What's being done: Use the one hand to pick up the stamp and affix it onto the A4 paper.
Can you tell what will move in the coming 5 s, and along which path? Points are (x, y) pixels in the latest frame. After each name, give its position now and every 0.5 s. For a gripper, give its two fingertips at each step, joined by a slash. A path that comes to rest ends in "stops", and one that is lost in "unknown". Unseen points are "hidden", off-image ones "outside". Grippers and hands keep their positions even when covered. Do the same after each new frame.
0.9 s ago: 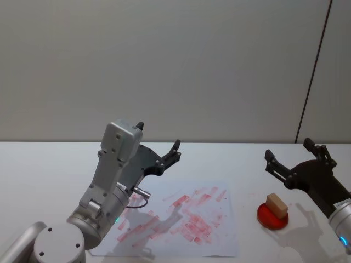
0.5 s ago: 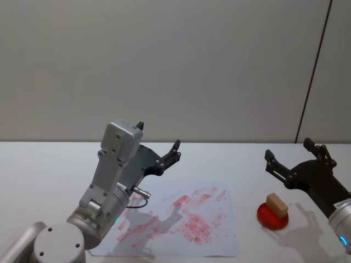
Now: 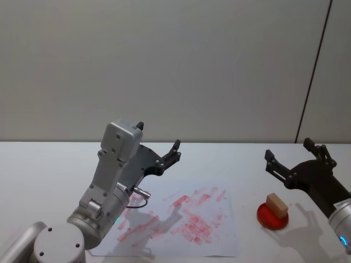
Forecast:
wooden block stamp: (277, 205) (277, 205) (277, 205) (277, 205) (277, 205) (277, 204) (270, 197) (247, 193) (225, 196) (210, 202) (208, 206)
robot's right gripper: (269, 154)/(305, 143) (270, 166)/(304, 153) (270, 188)/(301, 173) (267, 205)/(296, 190) (267, 211)/(291, 199) (274, 209)/(284, 204) (274, 201)/(280, 198) (247, 196)/(254, 192) (220, 201)/(226, 196) (210, 206)/(216, 201) (206, 210)/(212, 205)

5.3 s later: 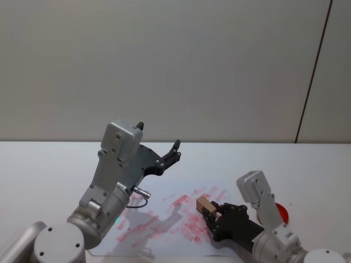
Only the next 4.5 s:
wooden block stamp: (206, 208) (206, 208) (221, 193) (235, 177) (250, 161) (261, 176) (264, 186) (268, 196) (270, 201) (272, 205)
robot's right gripper: (206, 211)/(212, 207) (206, 213)/(212, 208) (209, 202)/(215, 197) (226, 166)/(233, 163) (250, 165)/(256, 162) (260, 180)/(267, 177) (264, 192)/(271, 188) (267, 199)/(274, 195) (269, 202)/(275, 199) (265, 205)/(282, 196)

